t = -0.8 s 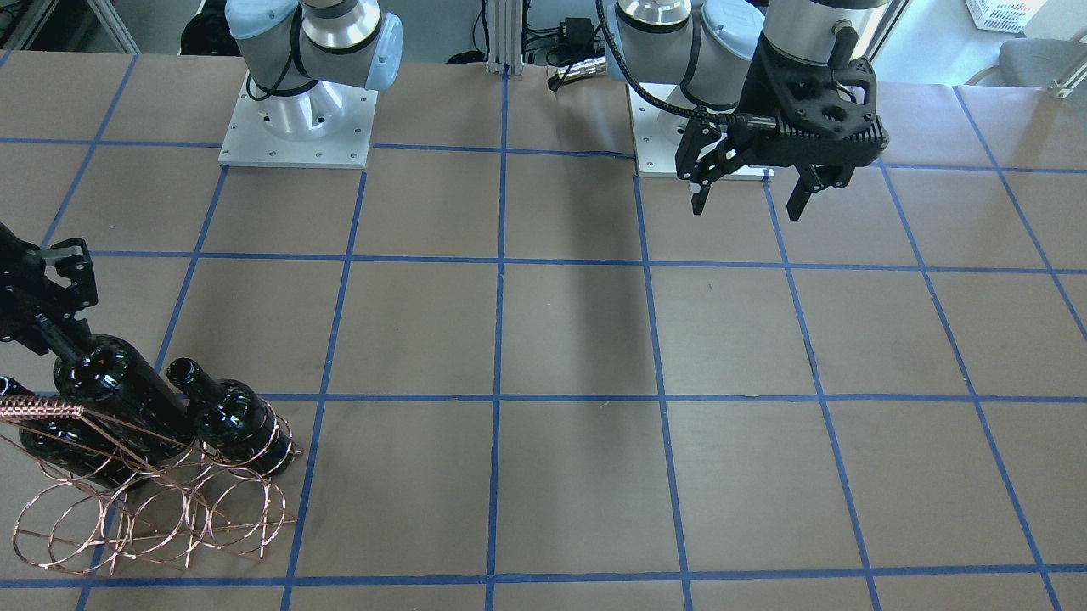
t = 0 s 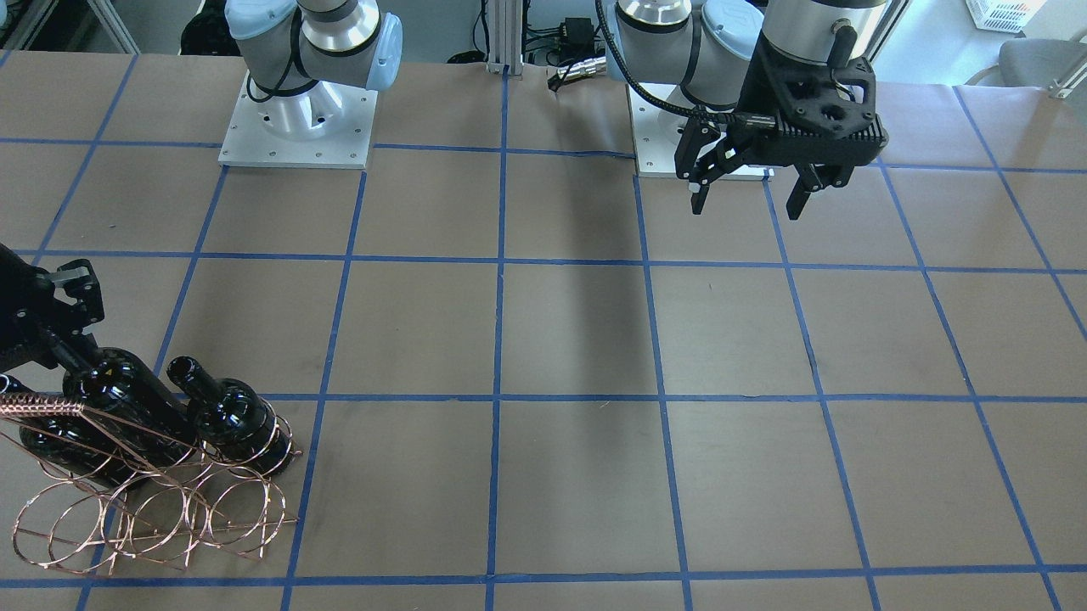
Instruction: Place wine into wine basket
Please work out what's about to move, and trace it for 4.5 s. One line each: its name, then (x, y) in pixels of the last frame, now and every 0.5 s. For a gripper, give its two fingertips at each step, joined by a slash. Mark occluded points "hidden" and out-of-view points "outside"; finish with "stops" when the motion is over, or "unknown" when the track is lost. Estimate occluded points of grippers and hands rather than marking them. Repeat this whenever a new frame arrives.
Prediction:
dark wine bottle: (126, 397) (132, 404) (138, 411) (144, 417) (145, 418) stops
robot's right gripper: (94, 340)/(59, 356) (101, 351)/(67, 367) (97, 355)/(65, 371) (110, 360)/(79, 377) (115, 363)/(85, 379) (121, 357)/(87, 376) (133, 324)/(51, 367) (105, 244)/outside (134, 233)/(26, 236) (169, 195)/(72, 186)

